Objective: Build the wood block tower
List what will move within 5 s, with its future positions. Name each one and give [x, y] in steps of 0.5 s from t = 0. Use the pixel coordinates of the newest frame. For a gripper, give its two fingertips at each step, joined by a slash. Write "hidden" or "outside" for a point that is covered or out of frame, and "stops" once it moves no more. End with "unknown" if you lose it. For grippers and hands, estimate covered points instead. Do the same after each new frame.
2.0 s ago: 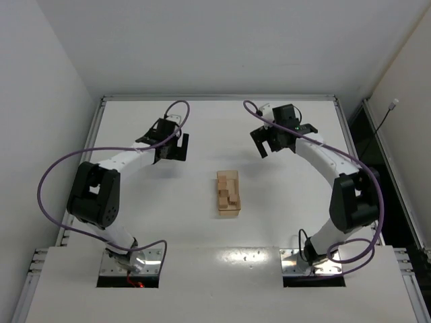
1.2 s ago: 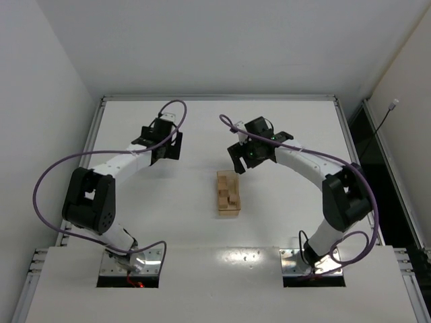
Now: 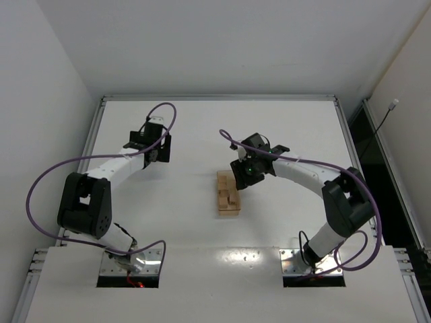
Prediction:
translucent amber plastic box: [228, 192] [228, 192] [234, 190] [248, 172] hidden [244, 160] [239, 161] [232, 159] [234, 151] [232, 152] [234, 148]
wooden cube: [233, 199] [233, 199] [239, 196] [255, 178] hidden hidden hidden [238, 160] [234, 159] [236, 180] [239, 176]
wooden cube: [223, 203] [223, 203] [231, 201] [248, 182] hidden hidden hidden hidden [242, 155] hidden hidden
wooden cube: [222, 180] [222, 180] [225, 178] [238, 161] hidden hidden hidden hidden hidden hidden hidden
wooden cube with letter H: [222, 186] [222, 186] [227, 185] [242, 167] hidden hidden hidden hidden [213, 189] hidden [213, 189]
wooden cube: [224, 194] [224, 194] [229, 192] [244, 174] hidden hidden hidden [230, 162] hidden hidden hidden
robot's left gripper: [140, 154]/[162, 156] [140, 156]/[162, 158] [140, 157]/[162, 159] [138, 157]/[160, 158] [112, 159]/[135, 154] [113, 158]/[135, 154] [112, 157]/[135, 152] [113, 157]/[136, 152] [114, 156]/[136, 152] [114, 153]/[137, 148] [115, 151]/[138, 147]
robot's right gripper: [237, 189]/[244, 186] [235, 190]/[240, 188] [238, 189]/[238, 189] [255, 160]/[255, 160] [248, 153]/[248, 153] [241, 151]/[241, 151] [234, 153]/[234, 153] [224, 154]/[224, 154] [226, 145]/[226, 145] stops

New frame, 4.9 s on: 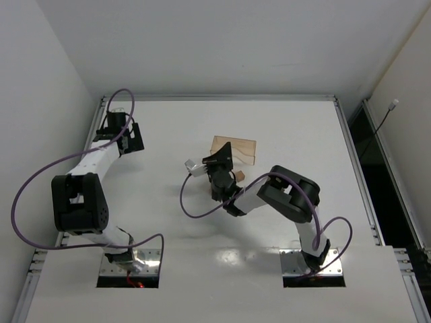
translucent amber plastic box: [233, 150] [242, 138] [252, 137] [291, 131] [307, 133] [312, 136] stops
robot's left gripper: [115, 151]/[138, 147] [117, 149]/[140, 145] [122, 147]/[145, 145] [127, 138]/[148, 137] [131, 133]/[152, 133] [145, 141]/[166, 144] [204, 146]/[219, 162] [224, 153]/[233, 169] [231, 160]/[238, 177] [235, 162]/[244, 178] [235, 166]/[243, 181]
robot's right gripper: [228, 143]/[228, 143] [224, 114]/[224, 114] [255, 133]/[255, 133] [296, 122]/[296, 122] [310, 129]/[321, 128] [298, 118]/[319, 114] [276, 159]/[292, 151] [294, 153]/[312, 149] [297, 156]/[315, 153] stops

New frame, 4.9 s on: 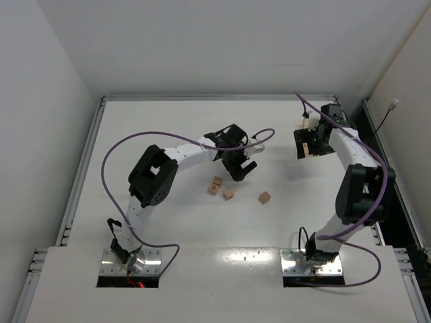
wooden cube: hidden [239, 174] hidden hidden hidden hidden hidden hidden hidden [221, 157] [221, 157]
robot's left gripper: [235, 165]/[244, 180] [237, 173]/[239, 177] [225, 166]/[228, 169] [217, 148]/[221, 150] [219, 156]/[224, 157] [225, 162]/[229, 162] [221, 163]/[225, 163] [220, 162]/[226, 161] [215, 162]/[234, 161] [214, 136]/[236, 138] [163, 120]/[186, 118]
robot's right gripper: [299, 157]/[317, 154] [300, 161]/[318, 158] [299, 162]/[314, 160] [296, 163]/[311, 160] [296, 168]/[312, 166] [295, 172]/[311, 170] [295, 172]/[311, 170] [294, 172]/[310, 170] [294, 172]/[310, 170] [290, 175]/[309, 170] [264, 193]/[274, 182]

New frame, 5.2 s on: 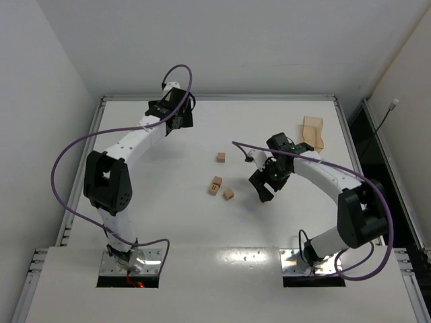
wooden cube: [265, 197] hidden [265, 197] [265, 196] [265, 194] hidden hidden [242, 142] [243, 141] hidden hidden
robot's left gripper: [161, 124]/[184, 122] [154, 123]/[177, 120] [150, 123]/[173, 120] [151, 124]/[173, 121] [152, 126]/[174, 123] [129, 138]/[150, 131] [131, 140]/[151, 132] [158, 147]/[168, 145] [177, 151]/[191, 150] [209, 150]/[223, 152] [217, 153]/[231, 155]
robot's right gripper: [261, 200]/[270, 189] [261, 201]/[270, 191] [260, 198]/[267, 190] [261, 201]/[267, 195] [262, 195]/[265, 192] [252, 143]/[253, 139] [240, 141]/[240, 137] [236, 142]/[237, 138] [251, 144]/[253, 141] [275, 138]/[278, 135] [286, 140]/[290, 138]

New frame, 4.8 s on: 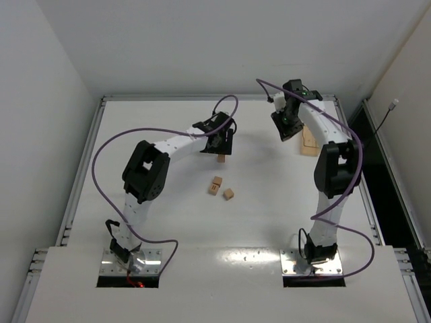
wooden cube: [221, 157] [221, 157] [221, 157] [221, 166] [222, 170] stops
wooden cube: hidden hidden [291, 141] [291, 145] [292, 147] [292, 148] hidden [234, 145] hidden hidden hidden
robot's left gripper: [213, 152]/[227, 153] [220, 156]/[231, 158] [222, 159]/[227, 160] [222, 169]/[227, 169] [222, 172]/[226, 173] [219, 173]/[234, 174] [213, 141]/[233, 142] [143, 131]/[163, 124] [135, 135]/[154, 127] stops
robot's right gripper: [283, 139]/[287, 137] [289, 141]/[293, 139] [288, 143]/[292, 141] [287, 147]/[291, 145] [289, 148]/[293, 146] [289, 149]/[293, 147] [281, 148]/[284, 145] [240, 144]/[242, 141] [231, 163]/[232, 159] [228, 168]/[228, 164] [224, 169]/[225, 165]

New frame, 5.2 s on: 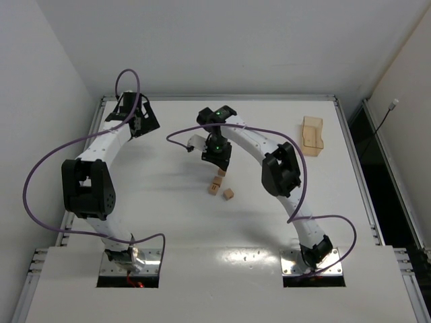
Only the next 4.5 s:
robot's left gripper: [135, 136]/[154, 127] [135, 136]/[154, 127] [135, 137]/[154, 129] [135, 138]/[154, 130] [135, 146]/[154, 137] [170, 165]/[189, 164] [201, 176]/[214, 179] [214, 175]/[225, 178] [215, 179]/[223, 182] [217, 181]/[225, 183]
robot's right gripper: [224, 169]/[225, 166] [224, 170]/[225, 166] [223, 171]/[224, 167] [223, 173]/[224, 164] [214, 168]/[217, 152] [249, 150]/[263, 135] [278, 151]/[295, 141] [282, 155]/[300, 145] stops

